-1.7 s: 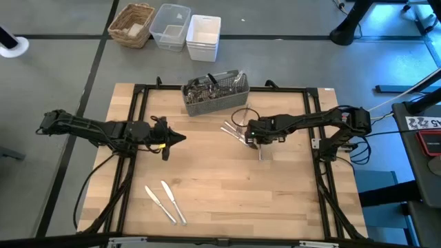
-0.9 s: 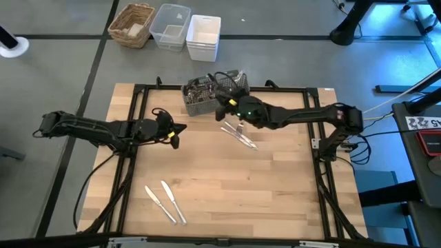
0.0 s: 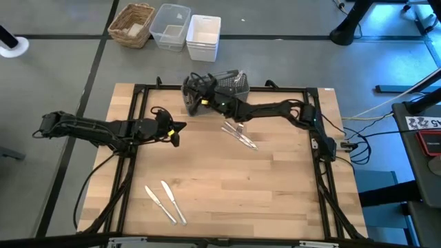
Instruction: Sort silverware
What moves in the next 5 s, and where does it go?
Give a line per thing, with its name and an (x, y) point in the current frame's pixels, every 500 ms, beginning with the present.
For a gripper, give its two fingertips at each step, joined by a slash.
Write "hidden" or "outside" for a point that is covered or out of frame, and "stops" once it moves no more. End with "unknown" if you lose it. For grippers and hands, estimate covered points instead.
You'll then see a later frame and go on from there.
silver table knife: (174, 203) (174, 203) (174, 203) (174, 203) (174, 203) (174, 203) (174, 203) (174, 203) (174, 203) (174, 203) (183, 190)
robot's left gripper: (187, 124)/(187, 124) (187, 124)/(187, 124) (187, 124)/(187, 124) (187, 125)/(187, 125) (185, 148)/(185, 148) (169, 186)/(169, 186) (171, 197)/(170, 198) (175, 197)/(171, 201) (178, 199)/(174, 204) (179, 199)/(176, 201) (182, 193)/(182, 194)
robot's right gripper: (186, 86)/(187, 86) (186, 94)/(187, 93) (186, 97)/(187, 94) (185, 96)/(188, 92) (186, 96)/(189, 92) (200, 113)/(202, 107) (212, 131)/(213, 125) (220, 143)/(221, 136) (222, 151)/(222, 143) stops

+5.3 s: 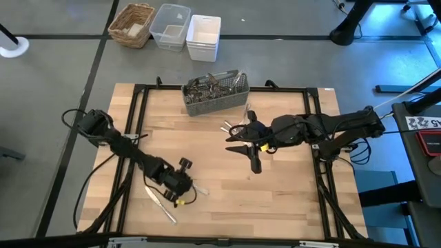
robot's right gripper: (226, 149)/(226, 141) (231, 148)/(231, 140) (233, 150)/(233, 143) (226, 169)/(226, 163) (216, 184)/(217, 179) (211, 193)/(212, 188) (209, 195)/(210, 189) (208, 190)/(209, 185) (210, 190)/(211, 185) (211, 190)/(211, 187) (211, 189)/(211, 188)

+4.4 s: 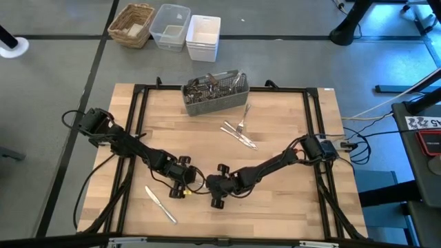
robot's left gripper: (191, 182)/(191, 182) (192, 180)/(191, 185) (194, 178)/(192, 183) (198, 176)/(197, 179) (196, 178)/(196, 178) (195, 178)/(195, 179) (199, 180)/(199, 182) (199, 181)/(198, 186) (200, 186)/(199, 192) stops

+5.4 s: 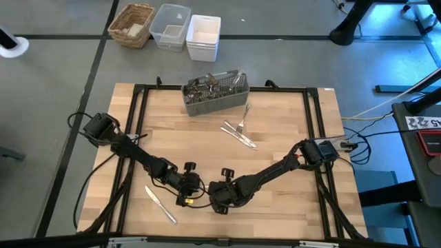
silver table knife: (194, 187) (195, 186) (196, 185) (197, 184) (198, 181) (199, 176) (203, 173) (210, 168) (218, 162) (230, 135) (229, 114)
robot's left gripper: (200, 185)/(199, 191) (197, 184)/(196, 189) (195, 186)/(195, 187) (199, 181)/(199, 183) (204, 174)/(204, 176) (205, 173)/(205, 174) (206, 172)/(206, 173) (210, 170)/(210, 171) (222, 161)/(222, 161) (230, 136)/(230, 135) (232, 116)/(232, 115)
robot's right gripper: (217, 189)/(217, 189) (215, 191)/(215, 191) (212, 189)/(212, 189) (215, 190)/(215, 190) (226, 179)/(226, 178) (232, 171)/(232, 171) (234, 170)/(234, 170) (239, 169)/(239, 169) (243, 164)/(243, 164) (248, 141)/(248, 141) (269, 96)/(269, 95)

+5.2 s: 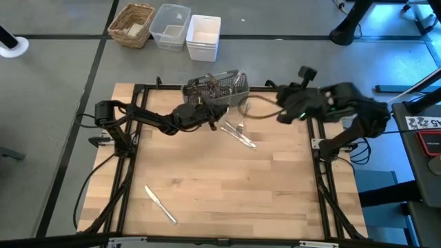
silver table knife: (229, 105) (224, 103) (227, 97) (226, 96) (226, 95) (227, 97) (227, 98) (227, 97) (224, 94) (221, 91) (219, 89)
robot's left gripper: (229, 108)/(229, 106) (226, 104)/(226, 103) (226, 94)/(226, 92) (225, 93)/(224, 91) (225, 93)/(225, 91) (226, 93)/(226, 91) (227, 95)/(227, 94) (228, 96)/(227, 94) (228, 97)/(228, 95) (226, 96)/(225, 94) (225, 94)/(224, 92)
robot's right gripper: (279, 88)/(279, 87) (283, 95)/(283, 95) (269, 109)/(269, 108) (263, 111)/(263, 111) (265, 126)/(265, 125) (268, 127)/(268, 127) stops

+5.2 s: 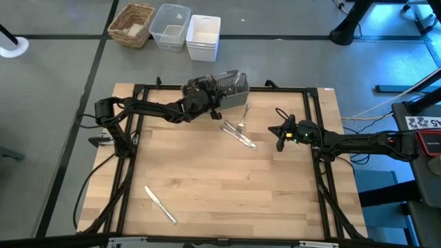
robot's left gripper: (223, 92)/(222, 90) (222, 87)/(221, 86) (224, 92)/(223, 90) (225, 95)/(221, 89) (230, 81)/(227, 75) (238, 130)/(234, 129) (208, 197)/(210, 197) (168, 234)/(169, 235) (172, 228)/(173, 228) (166, 207)/(167, 207) (158, 209)/(161, 210)

